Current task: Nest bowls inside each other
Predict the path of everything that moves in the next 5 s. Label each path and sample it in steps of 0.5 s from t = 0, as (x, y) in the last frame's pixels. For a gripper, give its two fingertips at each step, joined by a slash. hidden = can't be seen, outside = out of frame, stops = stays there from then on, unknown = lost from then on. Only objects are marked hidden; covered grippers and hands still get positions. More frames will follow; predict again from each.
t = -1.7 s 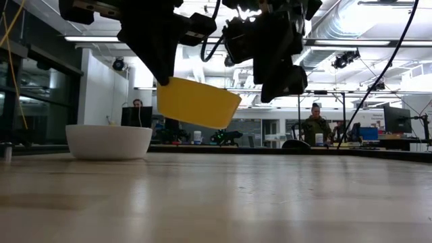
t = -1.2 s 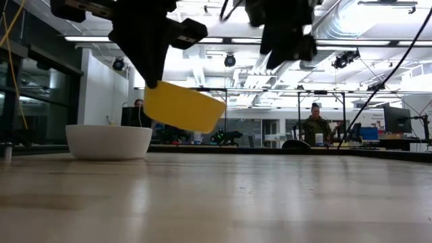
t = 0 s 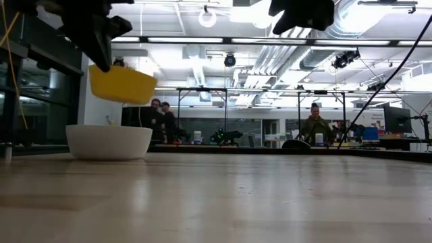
yellow bowl: (122, 84) (113, 100) (110, 111) (113, 117) (117, 123) (116, 127) (115, 130) (114, 134) stops
robot's left gripper: (110, 58)/(110, 58) (101, 80)/(101, 80) (99, 90)/(99, 90) (115, 98)/(115, 98) (112, 101)/(111, 101) (112, 101)/(108, 101) (101, 114)/(96, 113) (122, 91)/(117, 90) (125, 79)/(121, 76) (125, 29)/(118, 22) (105, 13)/(96, 4)
robot's right gripper: (272, 18)/(276, 33) (267, 14)/(271, 29) (259, 5)/(264, 22) outside/(260, 17) outside/(263, 13) outside/(263, 13) outside/(264, 10) outside/(264, 9) (280, 27)/(286, 43) (324, 28)/(332, 48) outside

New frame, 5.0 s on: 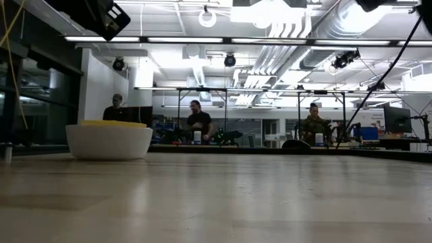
translucent pink bowl: hidden hidden hidden hidden hidden hidden hidden hidden (323, 144) (301, 127) (266, 99)
robot's left gripper: (105, 13)/(96, 4) (112, 6)/outside (113, 4)/outside (113, 4)/outside (113, 4)/outside (110, 2)/outside (110, 2)/outside (110, 2)/outside (101, 9)/outside (100, 9)/(89, 1) outside
robot's right gripper: outside outside outside outside outside outside outside outside outside (275, 118)/(275, 118) (268, 102)/(268, 102)

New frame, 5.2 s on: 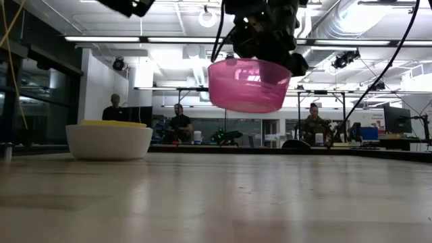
translucent pink bowl: (249, 86) (245, 79) (243, 78) (241, 76) (240, 71) (236, 74) (235, 72) (227, 73) (214, 78) (188, 79) (156, 77)
robot's left gripper: outside (170, 17)/(161, 14) outside (206, 24)/(198, 23) (208, 24)/(200, 23) (203, 42)/(195, 41) (201, 43)/(200, 43) (194, 46)/(194, 45) (183, 54)/(183, 54) (170, 64)/(170, 64) (145, 71)/(145, 71)
robot's right gripper: (268, 92)/(268, 92) (265, 88)/(266, 88) (263, 88)/(263, 88) (256, 86)/(256, 86) (255, 83)/(255, 83) (254, 80)/(254, 81) (250, 78)/(250, 78) (246, 73)/(246, 74) (243, 65)/(246, 73) (249, 43)/(254, 59) (271, 19)/(275, 38)

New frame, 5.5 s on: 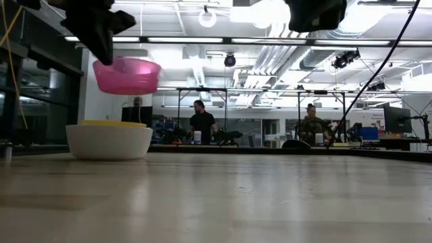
translucent pink bowl: (126, 76) (115, 88) (114, 108) (115, 123) (115, 128) stops
robot's left gripper: (111, 51)/(111, 51) (89, 66)/(89, 66) (103, 87)/(103, 87) (98, 105)/(98, 105) (108, 101)/(104, 101) (122, 79)/(118, 78) (112, 23)/(109, 19) (85, 6)/(81, 2) (71, 7)/(66, 3) stops
robot's right gripper: (295, 4)/(297, 26) outside/(277, 13) outside/(267, 5) outside/(266, 5) outside/(266, 5) outside/(245, 8) outside outside outside outside outside/(293, 2)

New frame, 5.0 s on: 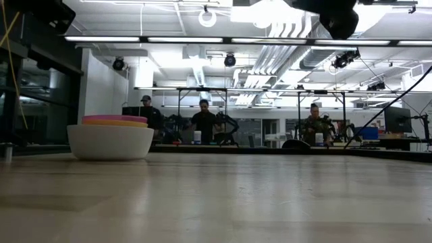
robot's left gripper: (70, 5)/(65, 1) outside outside outside outside outside outside outside outside outside outside
robot's right gripper: outside/(293, 2) (317, 0)/(308, 17) (344, 3)/(331, 19) (366, 1)/(350, 18) (384, 18)/(365, 33) (393, 33)/(374, 46) (398, 42)/(379, 54) outside/(408, 44) outside/(407, 47) stops

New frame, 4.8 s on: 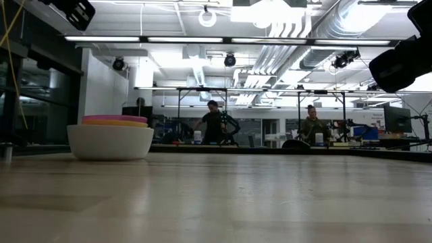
robot's left gripper: outside (97, 13)/(92, 8) (82, 23)/(77, 18) (97, 35)/(93, 31) (101, 49)/(97, 46) stops

